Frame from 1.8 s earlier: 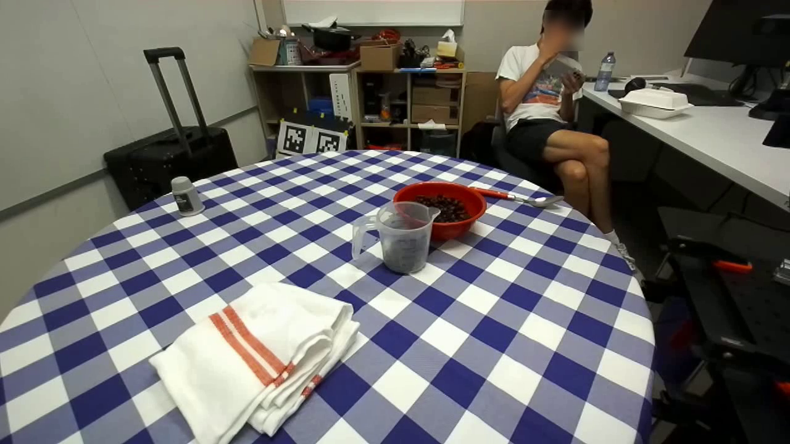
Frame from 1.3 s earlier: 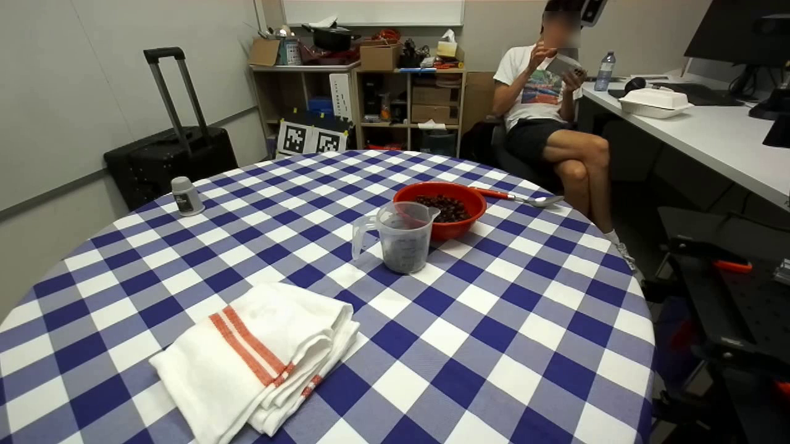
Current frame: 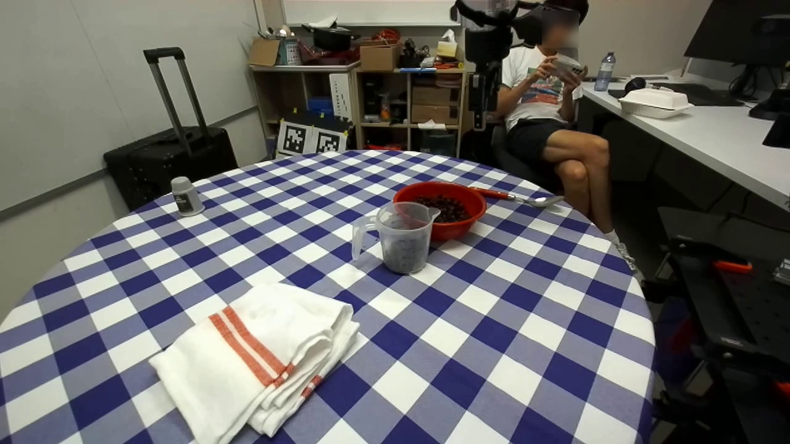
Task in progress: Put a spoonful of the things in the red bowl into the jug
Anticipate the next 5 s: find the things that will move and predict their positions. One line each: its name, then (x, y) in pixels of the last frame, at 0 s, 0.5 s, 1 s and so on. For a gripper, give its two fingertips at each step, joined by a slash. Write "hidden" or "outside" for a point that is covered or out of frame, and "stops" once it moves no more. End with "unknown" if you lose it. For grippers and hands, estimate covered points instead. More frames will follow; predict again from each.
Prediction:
metal spoon with red handle: (516, 197) (516, 197) (516, 197) (516, 197) (515, 197) (513, 196) (507, 191) (475, 158) (438, 124) (420, 126) (409, 132)
gripper: (491, 112)/(480, 130) (492, 142)/(484, 162) (487, 159)/(479, 179) (485, 173)/(477, 192) (486, 183)/(479, 199) (480, 188)/(477, 194) (471, 185)/(469, 189) (441, 141)/(438, 144) (402, 92)/(397, 93) (379, 68)/(373, 69) (380, 100)/(374, 102)

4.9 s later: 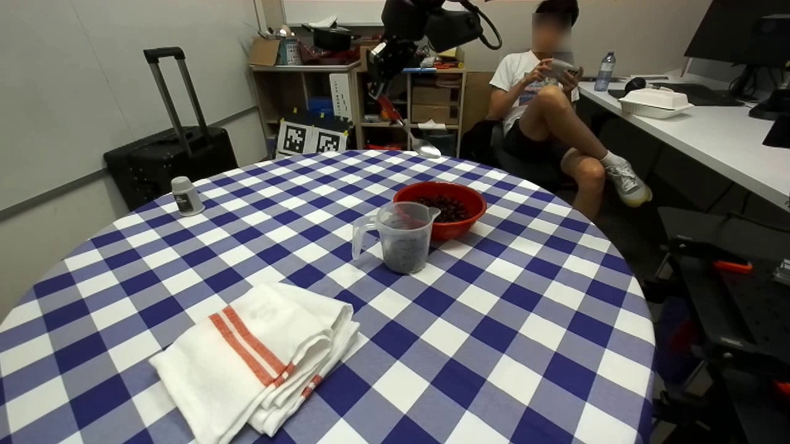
metal spoon with red handle: (407, 128) (414, 144) (421, 164) (425, 180) (418, 188) (407, 197) (408, 194) (417, 185) (416, 187) (418, 184) (423, 178)
spoonful of dark beans: (438, 208) (438, 208) (438, 208) (438, 208) (438, 208) (436, 208) (436, 208) (437, 207) (438, 205) (441, 199) (447, 192)
gripper: (378, 93)/(373, 96) (386, 110)/(380, 113) (390, 131)/(384, 135) (394, 149)/(389, 155) (387, 150)/(380, 155) (377, 163)/(370, 168) (372, 167)/(365, 171) (391, 151)/(384, 154) (390, 152)/(384, 155) (381, 159)/(374, 162) (382, 154)/(377, 158)

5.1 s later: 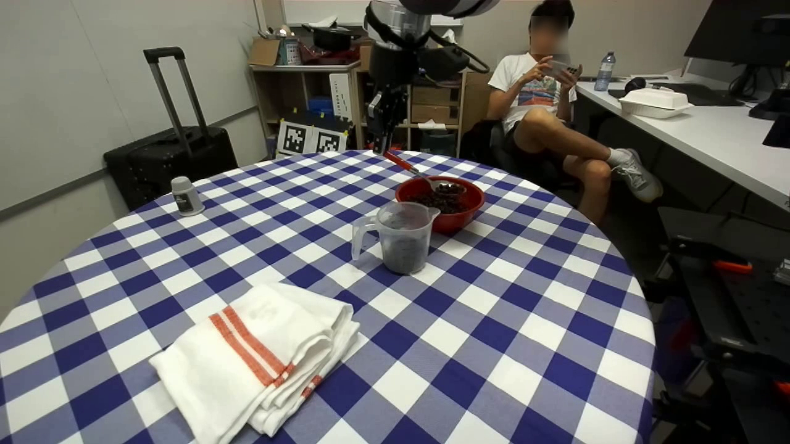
metal spoon with red handle: (425, 176) (414, 157) (400, 142) (383, 151) (366, 159) (351, 168) (360, 164) (368, 164) (373, 165) (376, 162) (377, 157)
spoonful of dark beans: (448, 190) (444, 169) (434, 154) (417, 166) (399, 177) (383, 187) (389, 186) (394, 187) (397, 191) stops
gripper: (383, 151)/(378, 154) (372, 124)/(369, 128) (347, 117)/(344, 120) (333, 116)/(329, 120) (316, 128)/(311, 131) (302, 131)/(295, 133) (313, 124)/(306, 126) (329, 125)/(322, 127) (341, 121)/(332, 122) (351, 117)/(342, 118) (360, 101)/(351, 102)

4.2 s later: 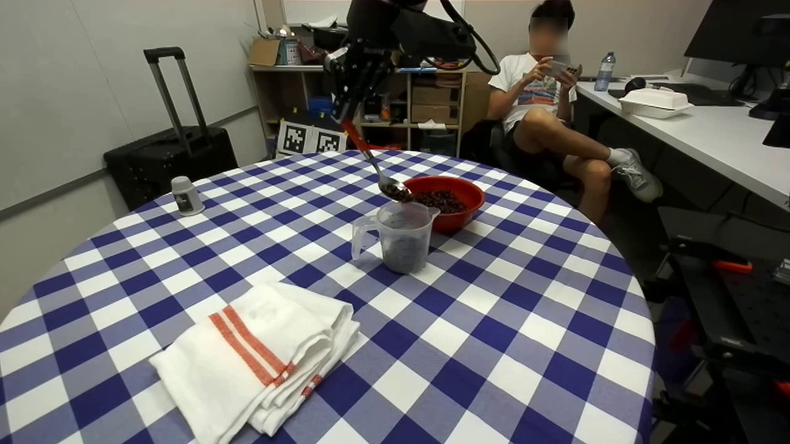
metal spoon with red handle: (375, 165) (376, 160) (377, 155) (377, 144) (378, 131) (403, 129) (450, 131) (491, 146) (516, 166) (518, 183) (514, 189)
spoonful of dark beans: (397, 192) (399, 194) (401, 195) (403, 216) (404, 250) stops
gripper: (344, 119)/(335, 120) (356, 112)/(347, 113) (356, 99)/(347, 100) (353, 87)/(342, 88) (354, 67)/(343, 68) (364, 71)/(354, 74) (424, 75)/(418, 80) (460, 104)/(456, 110) (480, 149)/(477, 155) (481, 170)/(478, 175) (482, 173)/(475, 183)

